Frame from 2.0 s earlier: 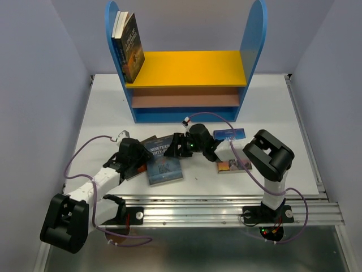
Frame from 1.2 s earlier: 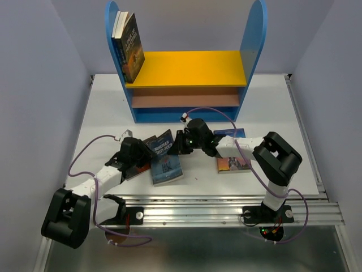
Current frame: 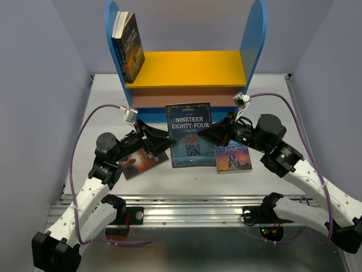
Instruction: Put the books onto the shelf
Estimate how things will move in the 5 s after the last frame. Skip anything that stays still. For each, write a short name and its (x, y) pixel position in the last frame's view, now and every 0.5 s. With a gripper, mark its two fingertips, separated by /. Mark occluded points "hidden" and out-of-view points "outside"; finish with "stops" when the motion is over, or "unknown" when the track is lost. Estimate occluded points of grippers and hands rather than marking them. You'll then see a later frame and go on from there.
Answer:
blue Nineteen Eighty-Four book: (191, 135) (188, 138) (185, 142) (177, 111) (169, 71) (159, 50) (147, 46) (137, 46) stops
robot's left gripper: (169, 132)/(176, 140) (175, 134)/(178, 143) (177, 137)/(178, 139) (169, 97)/(172, 99) (163, 55)/(168, 56) (152, 46)/(156, 47) (140, 44)/(145, 45) (130, 44)/(135, 44) (130, 45)/(135, 44) (130, 46)/(134, 46) (128, 49)/(136, 48)
robot's right gripper: (198, 132)/(199, 130) (195, 139)/(196, 137) (192, 137)/(194, 135) (206, 117)/(222, 112) (216, 114)/(235, 112) (212, 118)/(231, 115) stops

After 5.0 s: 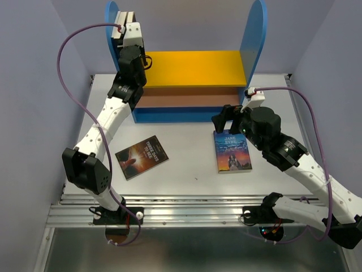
robot's left gripper: (128, 49)/(136, 48) (128, 52)/(139, 51) (125, 51)/(141, 48) (107, 51)/(134, 44) (157, 45)/(182, 48) (163, 51)/(185, 52) (145, 50)/(166, 48) (142, 53)/(162, 51) (142, 52)/(162, 50) (142, 43)/(164, 41) (150, 31)/(176, 32)

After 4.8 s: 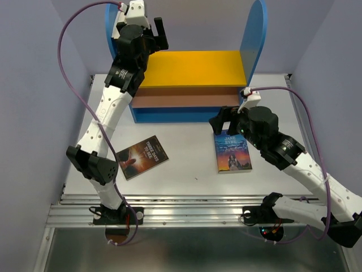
brown Three Days to See book: (142, 158) (142, 158) (142, 158) (142, 158) (143, 157) (153, 152) (160, 148) stops
robot's left gripper: (140, 34)/(164, 32) (147, 35)/(173, 36) (150, 125)/(168, 123) (131, 164)/(146, 152) (119, 168)/(131, 153) (132, 159)/(140, 149) (139, 160)/(147, 152) (139, 159)/(145, 153) stops
robot's right gripper: (210, 118)/(230, 115) (209, 120)/(228, 116) (203, 128)/(220, 122) (189, 145)/(204, 140) (173, 148)/(187, 143) (170, 150)/(184, 147) (172, 147)/(188, 147) (168, 148)/(183, 147) (163, 143)/(177, 142) (169, 144)/(180, 144) (176, 145)/(176, 145)

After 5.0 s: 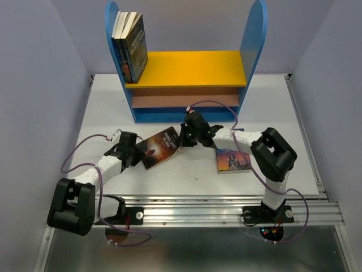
brown Three Days to See book: (161, 148) (171, 143) (182, 147) (189, 149) (188, 151) (187, 152) (188, 142) (178, 93) (171, 69) (163, 45) (152, 46)
robot's left gripper: (140, 159)/(144, 155) (139, 141)/(153, 133) (158, 128)/(168, 136) (164, 134)/(172, 149) (170, 138)/(175, 153) (178, 150)/(178, 152) (179, 142)/(179, 143) (171, 98)/(172, 99) (164, 56)/(166, 56) (159, 52)/(161, 52) (140, 52)/(142, 52)
robot's right gripper: (176, 145)/(176, 145) (186, 136)/(186, 136) (197, 138)/(197, 138) (204, 137)/(204, 137) (202, 141)/(202, 141) (199, 142)/(199, 142) (201, 128)/(217, 113) (237, 108)/(262, 107) (237, 111)/(262, 111) stops

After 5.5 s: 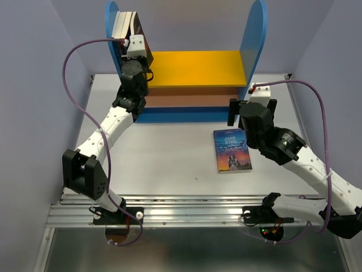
robot's left gripper: (135, 53)/(137, 52) (135, 53)/(137, 53) (134, 54)/(137, 53) (133, 58)/(140, 57) (131, 60)/(145, 58) (116, 61)/(140, 55) (117, 47)/(144, 45) (171, 50)/(194, 55) (166, 43)/(188, 44) (151, 44)/(172, 43) (142, 45)/(162, 42)
robot's right gripper: (235, 110)/(259, 110) (234, 111)/(259, 111) (232, 112)/(257, 111) (231, 112)/(255, 111) (229, 113)/(253, 111) (228, 114)/(252, 112) (228, 113)/(252, 111) (230, 114)/(254, 112) stops

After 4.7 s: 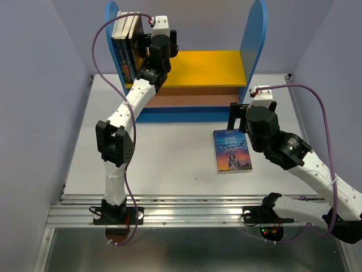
robot's left gripper: (146, 44)/(166, 43) (140, 45)/(160, 41) (142, 48)/(162, 44) (143, 43)/(164, 39) (146, 37)/(168, 35) (148, 27)/(172, 26) (152, 26)/(176, 25) (157, 16)/(183, 18) (153, 85)/(168, 93) (190, 151)/(204, 148) (204, 155)/(218, 151)
robot's right gripper: (232, 113)/(256, 112) (232, 113)/(256, 112) (231, 113)/(255, 112) (231, 113)/(255, 112) (231, 113)/(255, 112) (230, 113)/(254, 112) (230, 114)/(254, 113) (229, 115)/(252, 115) (241, 130)/(262, 135) (239, 146)/(255, 155) (234, 144)/(249, 153)

